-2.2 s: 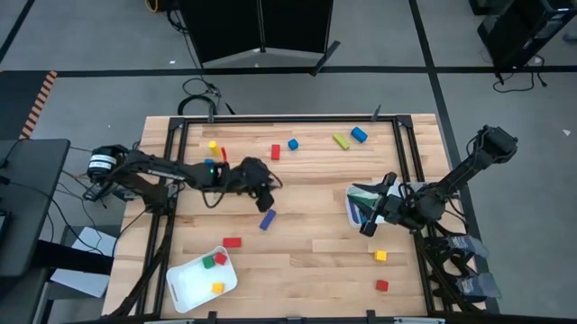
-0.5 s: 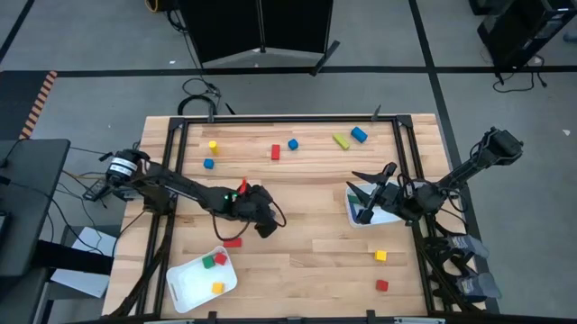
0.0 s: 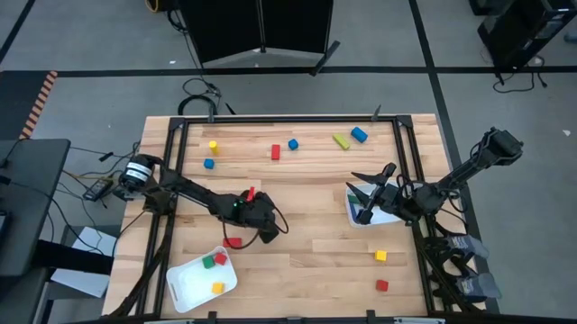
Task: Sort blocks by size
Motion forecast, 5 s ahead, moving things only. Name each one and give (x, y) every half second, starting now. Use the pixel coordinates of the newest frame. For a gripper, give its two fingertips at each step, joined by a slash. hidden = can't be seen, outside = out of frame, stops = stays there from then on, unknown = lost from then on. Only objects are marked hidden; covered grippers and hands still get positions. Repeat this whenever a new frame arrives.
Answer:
long purple block: hidden hidden (314, 201) (351, 198) (374, 204) (385, 213) stops
robot's left gripper: (267, 211)/(276, 223) (271, 216)/(274, 220) (319, 195)/(321, 201) (365, 195)/(366, 201) (369, 190)/(372, 205) (360, 191)/(360, 192) (289, 171)/(289, 172) (258, 171)/(258, 171) stops
robot's right gripper: (346, 183)/(351, 173) (346, 183)/(351, 173) (363, 176)/(368, 166) (369, 184)/(373, 173) (370, 187)/(374, 176) (369, 186)/(373, 175) (349, 173)/(355, 165) (315, 177)/(319, 169) (302, 180)/(306, 172) (282, 167)/(286, 160) (268, 156)/(272, 150)

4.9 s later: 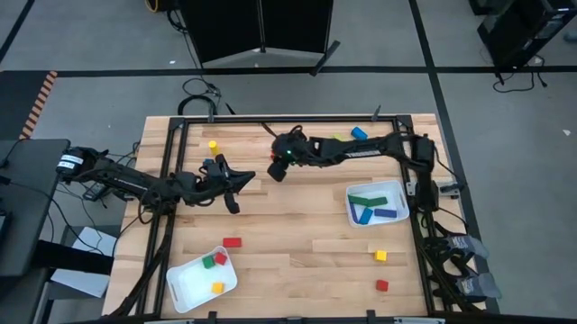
long lime green block: (341, 141) hidden (341, 141) (341, 141) (341, 141) (341, 141) (341, 141) (341, 141) hidden (332, 176) (365, 190)
robot's right gripper: (271, 156)/(276, 150) (268, 154)/(272, 148) (272, 177)/(274, 169) (315, 190)/(316, 181) (331, 167)/(335, 160) (340, 154)/(346, 149) (331, 146)/(343, 135) (337, 149)/(347, 140) (336, 151)/(340, 147) (321, 161)/(323, 157) (364, 195)/(366, 190)

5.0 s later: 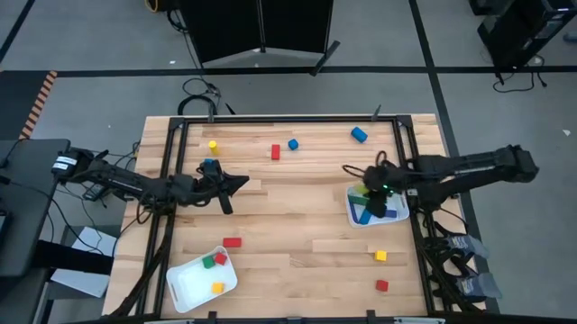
long lime green block: (365, 190) (382, 196) (385, 196) hidden hidden hidden hidden hidden (385, 196) stops
long yellow block: (214, 148) (214, 148) hidden (214, 148) (214, 149) (214, 150) hidden hidden (335, 194) (357, 202) hidden
robot's left gripper: (249, 177)/(249, 178) (248, 173)/(249, 174) (226, 147)/(238, 151) (211, 139)/(225, 143) (208, 143)/(222, 146) (211, 146)/(223, 148) (218, 144)/(224, 146) (270, 156)/(274, 160) (338, 189)/(340, 196) (357, 193)/(360, 207) (342, 183)/(344, 194)
robot's right gripper: (364, 195)/(366, 190) (364, 202)/(372, 188) (330, 198)/(333, 180) (314, 207)/(315, 191) (314, 206)/(315, 191) (314, 206)/(315, 191) (314, 206)/(315, 191) (326, 205)/(324, 189) (353, 200)/(348, 182) (355, 208)/(349, 190) (350, 212)/(346, 195)

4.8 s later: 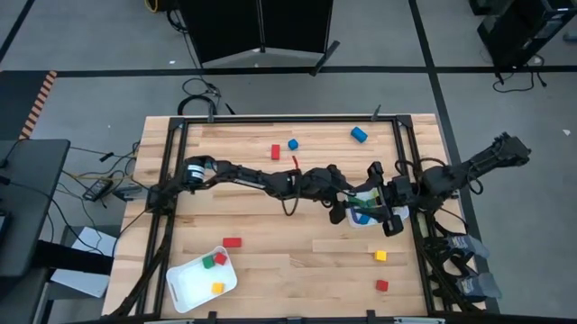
long red block: (232, 242) (232, 242) (232, 242) (232, 242) (232, 242) (232, 242) (229, 241) (277, 222) (338, 198) (352, 203) (350, 202)
robot's left gripper: (355, 188)/(358, 203) (301, 184)/(302, 193) (257, 212)/(258, 227) (244, 228)/(243, 246) (236, 232)/(236, 248) (238, 233)/(238, 248) (238, 235)/(238, 242) (274, 212)/(274, 220) (348, 188)/(349, 196) (362, 189)/(364, 201) (326, 169)/(328, 178)
robot's right gripper: (354, 210)/(349, 192) (337, 211)/(335, 195) (320, 211)/(320, 195) (320, 211)/(320, 196) (320, 212)/(320, 197) (320, 212)/(320, 197) (320, 212)/(320, 197) (334, 208)/(332, 192) (366, 203)/(362, 185) (359, 208)/(356, 189) (360, 238)/(354, 222)

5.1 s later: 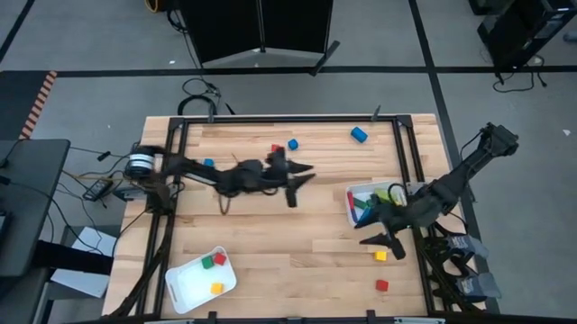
yellow cube: (380, 256) hidden hidden hidden hidden (290, 246) (234, 261) (216, 278) (224, 268) stops
robot's left gripper: (314, 167)/(316, 174) (287, 164)/(289, 172) (268, 169)/(269, 178) (245, 174)/(245, 184) (237, 176)/(236, 186) (228, 171)/(227, 181) (223, 169)/(222, 179) (224, 170)/(223, 180) (230, 165)/(231, 172) (212, 160)/(220, 165) (203, 153)/(216, 160)
robot's right gripper: (360, 243)/(355, 228) (370, 260)/(371, 244) (380, 266)/(383, 249) (380, 265)/(382, 251) (369, 267)/(370, 259) (288, 246)/(288, 237) (229, 270)/(227, 260) (212, 290)/(209, 274) (237, 253)/(237, 235) (304, 218)/(307, 203) (313, 224)/(317, 207)

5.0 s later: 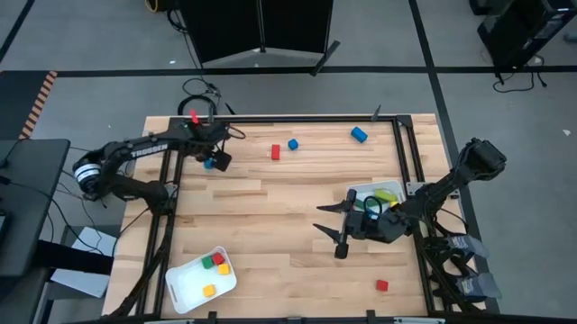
blue cube: (208, 164) (208, 164) (210, 166) (219, 187) (228, 208) (221, 247) (215, 282) (224, 282) (229, 282) stops
robot's left gripper: (203, 153)/(216, 160) (201, 160)/(215, 166) (205, 162)/(216, 167) (215, 162)/(221, 165) (238, 193)/(239, 199) (209, 262)/(207, 270) (215, 275)/(212, 294) (248, 250)/(245, 277) (263, 228)/(261, 252) (263, 225)/(261, 250) (247, 198)/(244, 224)
robot's right gripper: (313, 224)/(317, 207) (313, 224)/(317, 207) (313, 223)/(317, 208) (313, 223)/(317, 208) (314, 226)/(317, 211) (315, 240)/(315, 225) (326, 261)/(324, 242) (360, 291)/(357, 272) (381, 299)/(382, 281) (381, 293)/(385, 275) (368, 291)/(369, 282)

